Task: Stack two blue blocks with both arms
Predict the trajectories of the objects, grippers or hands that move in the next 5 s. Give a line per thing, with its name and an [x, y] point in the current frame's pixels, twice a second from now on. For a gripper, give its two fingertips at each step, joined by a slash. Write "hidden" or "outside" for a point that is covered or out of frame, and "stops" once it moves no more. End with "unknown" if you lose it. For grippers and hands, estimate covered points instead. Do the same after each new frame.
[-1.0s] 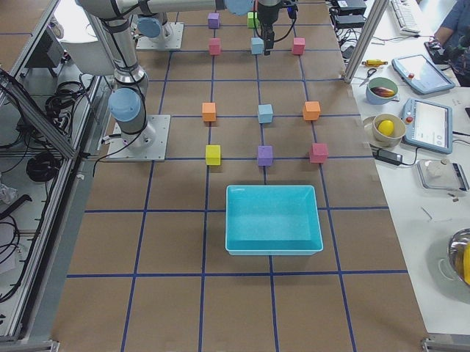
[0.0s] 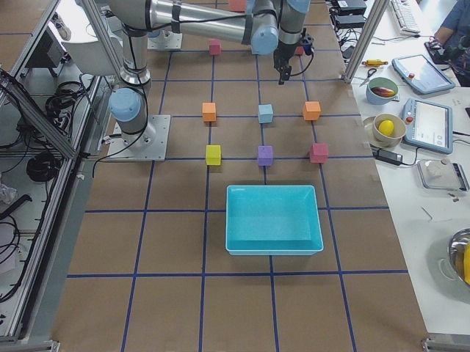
light blue block: [265, 114] [266, 112] [266, 109] [269, 104] [279, 87] [289, 73] stops
light blue block: [257, 45] [257, 45] [257, 45] [257, 45] hidden hidden [265, 31] [276, 36] [286, 41] [289, 53] [290, 60]
left gripper: [281, 84]/[283, 79] [279, 108]/[282, 102] [273, 109]/[276, 103] [270, 108]/[271, 101] [279, 91]/[280, 84] [286, 77]/[287, 70] [286, 78]/[287, 71] [277, 64]/[277, 58] [267, 49]/[267, 44] [257, 53]/[258, 48] [258, 54]/[259, 49]
right gripper: outside outside outside [257, 39]/[258, 33] [258, 42]/[258, 36] [259, 43]/[259, 37] [264, 32]/[264, 26] [276, 38]/[276, 32] [287, 43]/[287, 37] [290, 57]/[290, 49] [290, 65]/[290, 57]

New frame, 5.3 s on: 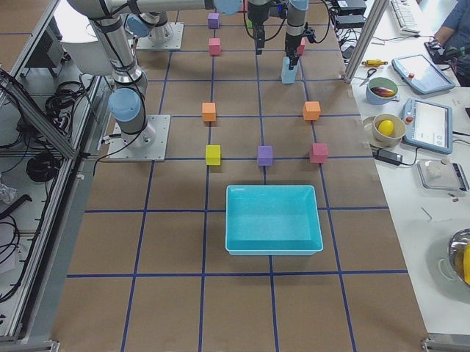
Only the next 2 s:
right gripper: [291, 69]/[291, 62] [295, 59]/[290, 49] outside outside outside

